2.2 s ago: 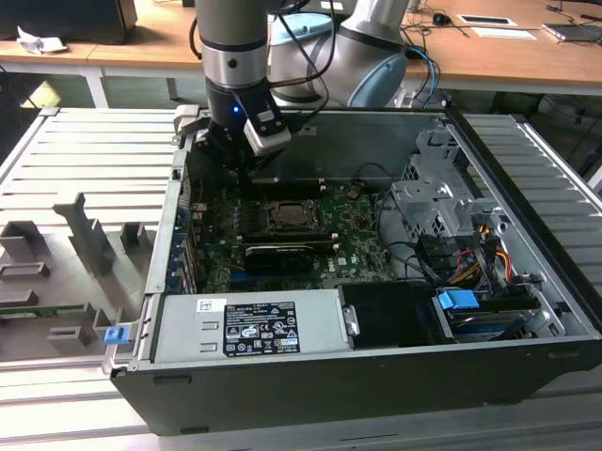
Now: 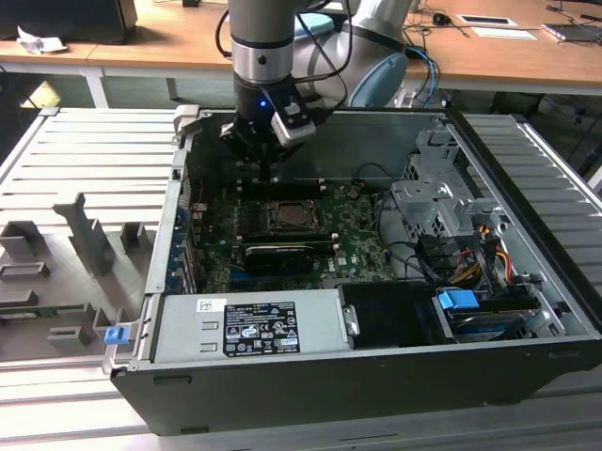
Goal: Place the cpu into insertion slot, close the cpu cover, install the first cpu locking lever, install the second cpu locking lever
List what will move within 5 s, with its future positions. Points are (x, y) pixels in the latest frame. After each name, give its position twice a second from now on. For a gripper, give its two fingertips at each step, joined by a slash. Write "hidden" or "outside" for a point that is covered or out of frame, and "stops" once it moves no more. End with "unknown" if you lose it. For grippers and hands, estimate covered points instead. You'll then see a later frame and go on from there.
metal CPU locking lever: (268, 188) (276, 190) (284, 192) (287, 193) (287, 193) (287, 193) (287, 193) (287, 194) (288, 196) stops
gripper: (264, 183)/(264, 183) (269, 183)/(268, 183) (273, 180)/(273, 180) (275, 183)/(275, 183) (280, 186)/(280, 186) (283, 189)/(282, 189) (287, 190)/(287, 190) (291, 191)/(291, 191) (294, 193)/(293, 193) (298, 197)/(298, 197) (299, 198)/(298, 198)

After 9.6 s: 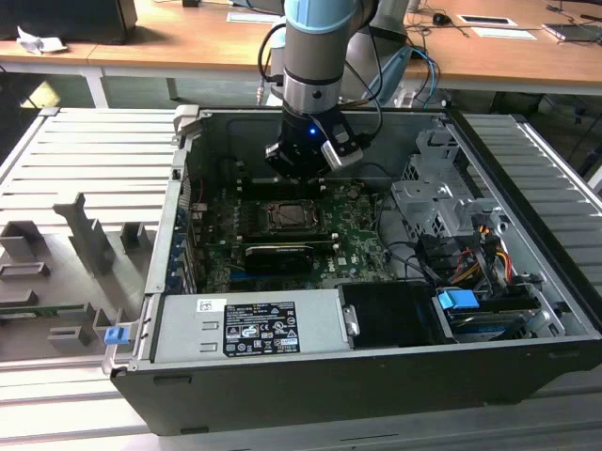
gripper: (300, 195)/(300, 195) (301, 196)/(300, 196) (301, 197)/(300, 197) (301, 197)/(300, 197) (301, 201)/(301, 201) (302, 201)/(301, 201) (302, 194)/(302, 194) (302, 190)/(301, 190) (302, 198)/(302, 198) (304, 207)/(303, 207) (304, 214)/(304, 214)

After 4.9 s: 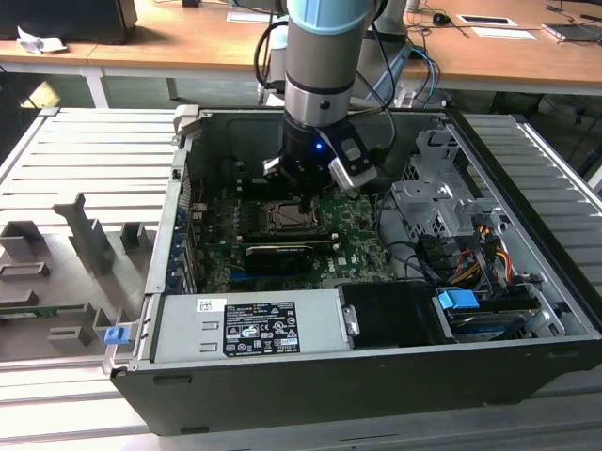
gripper: (304, 213)/(304, 213) (304, 220)/(304, 220) (297, 224)/(296, 224) (286, 226)/(285, 226) (284, 225)/(283, 225) (281, 226)/(281, 226) (275, 227)/(274, 227) (274, 229)/(274, 229) stops

